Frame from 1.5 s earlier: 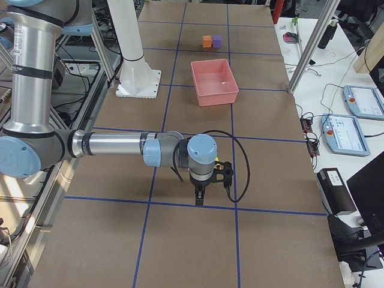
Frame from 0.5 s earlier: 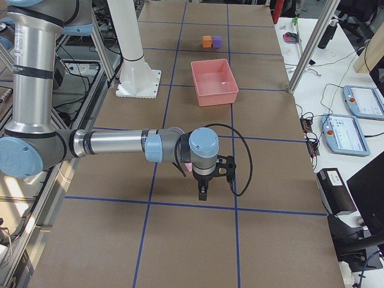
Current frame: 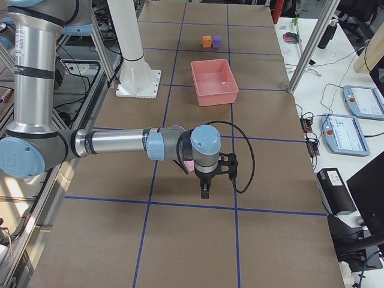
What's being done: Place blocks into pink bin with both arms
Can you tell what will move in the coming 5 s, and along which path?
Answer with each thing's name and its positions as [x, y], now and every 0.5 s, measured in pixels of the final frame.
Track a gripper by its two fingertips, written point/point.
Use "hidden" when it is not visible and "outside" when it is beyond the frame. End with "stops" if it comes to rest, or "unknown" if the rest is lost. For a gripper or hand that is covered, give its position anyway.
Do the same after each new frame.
orange block: [207, 41] [207, 41] [207, 41] [207, 41] [207, 41] [207, 41] [207, 41] [207, 41] [207, 37] [208, 29] [209, 34]
robot's left gripper: outside/[220, 1] [216, 12]/[219, 16] [211, 27]/[213, 33] [209, 31]/[210, 37] [208, 32]/[209, 38] [206, 34]/[207, 40] [205, 37]/[206, 43] [205, 39]/[206, 44] [205, 35]/[206, 38] [207, 25]/[208, 29] [213, 25]/[214, 30]
robot's right gripper: [206, 173]/[206, 194] [207, 176]/[207, 197] [207, 176]/[207, 198] [208, 175]/[207, 197] [207, 176]/[207, 197] [207, 176]/[206, 197] [207, 176]/[206, 198] [208, 175]/[207, 197] [209, 174]/[208, 196] [212, 172]/[211, 193] [212, 156]/[215, 175]

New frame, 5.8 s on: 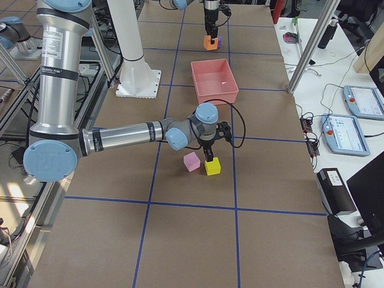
orange block: [211, 43] [210, 53] [210, 58] [209, 63] [210, 83] [208, 86] [206, 88] stops
pink block: [192, 161] [192, 161] [192, 161] [192, 161] [192, 161] [196, 151] [200, 141] [205, 116] [211, 87] [214, 69] [212, 67]
robot's left gripper: [209, 41]/[212, 45] [208, 52]/[211, 56] [207, 57]/[210, 61] [207, 60]/[210, 65] [208, 61]/[213, 68] [209, 60]/[214, 67] [211, 49]/[214, 56] [213, 33]/[213, 41] [215, 30]/[214, 37] [217, 34]/[216, 40] [219, 32]/[217, 39]
robot's right gripper: [204, 143]/[208, 159] [197, 145]/[203, 159] [191, 150]/[198, 164] [188, 153]/[195, 167] [189, 154]/[195, 166] [191, 152]/[195, 161] [198, 136]/[201, 146] [212, 103]/[214, 114] [218, 74]/[219, 83] [213, 65]/[213, 73] [210, 63]/[211, 71]

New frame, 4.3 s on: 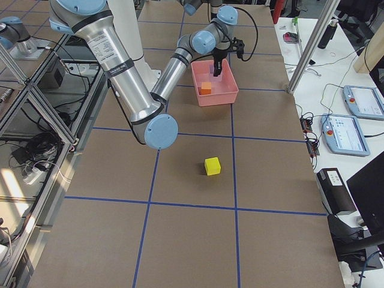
pink block: [215, 70] [213, 68] [211, 66] [209, 64] [209, 64] [209, 65] [209, 65] [208, 65] [208, 65] [212, 68] [222, 90]
robot's left gripper: [216, 32]/[215, 39] [218, 33]/[217, 40] [219, 31]/[218, 38] [219, 32]/[218, 40] [220, 34]/[219, 41] [219, 34]/[219, 41] [219, 34]/[219, 41] [217, 36]/[218, 43] [217, 39]/[217, 43] [214, 40]/[214, 44] [217, 37]/[217, 41]
robot's right gripper: [215, 67]/[215, 76] [211, 64]/[211, 72] [210, 63]/[210, 70] [209, 63]/[210, 70] [209, 63]/[210, 70] [209, 64]/[210, 71] [209, 64]/[209, 71] [209, 64]/[209, 71] [208, 65]/[208, 72] [210, 61]/[211, 71] [211, 59]/[211, 71]

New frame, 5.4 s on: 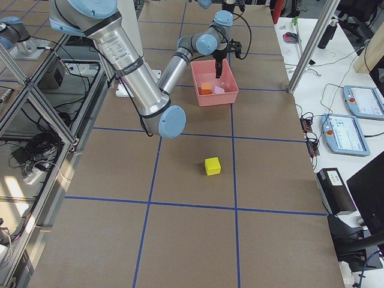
purple block: hidden [216, 37] [214, 49] [215, 55] [217, 59] [217, 59] [217, 59] [217, 67] [217, 76] stops
yellow block: [212, 166] [212, 166] [212, 166] [212, 166] [212, 166] [212, 166] [212, 166] [212, 166] [212, 166] [217, 142] [221, 116]
robot's left gripper: [222, 30]/[224, 34] [220, 28]/[222, 32] [214, 47]/[217, 52] [216, 55]/[219, 60] [217, 56]/[220, 61] [217, 56]/[220, 61] [217, 56]/[220, 61] [217, 57]/[219, 61] [215, 56]/[219, 63] [215, 55]/[219, 63] [216, 46]/[219, 53]
robot's right gripper: [217, 66]/[217, 78] [226, 91]/[230, 104] [228, 120]/[235, 134] [226, 141]/[233, 155] [221, 155]/[229, 170] [213, 153]/[219, 168] [209, 153]/[215, 168] [210, 158]/[217, 172] [211, 159]/[218, 172] [214, 153]/[219, 163] [223, 124]/[227, 133]

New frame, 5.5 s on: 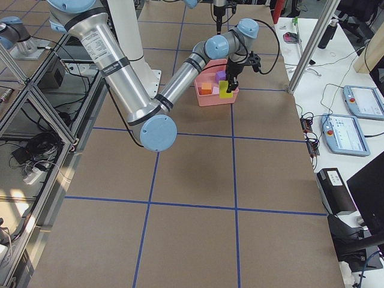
yellow block: [226, 89] [216, 70] [212, 68] [212, 75] [212, 78] stops
robot's left gripper: [218, 29]/[218, 36] [220, 19]/[218, 26] [220, 17]/[218, 23] [220, 17]/[218, 23] [219, 17]/[218, 23] [221, 10]/[219, 17] outside/[218, 6] outside/[213, 1] outside stops
robot's right gripper: [226, 84]/[228, 92] [217, 62]/[216, 69] [209, 58]/[208, 65] [209, 56]/[208, 64] [212, 53]/[210, 64] [226, 73]/[228, 85] [227, 115]/[235, 129] [223, 150]/[230, 168] [216, 172]/[221, 192] [209, 183]/[212, 204] [206, 185]/[207, 207]

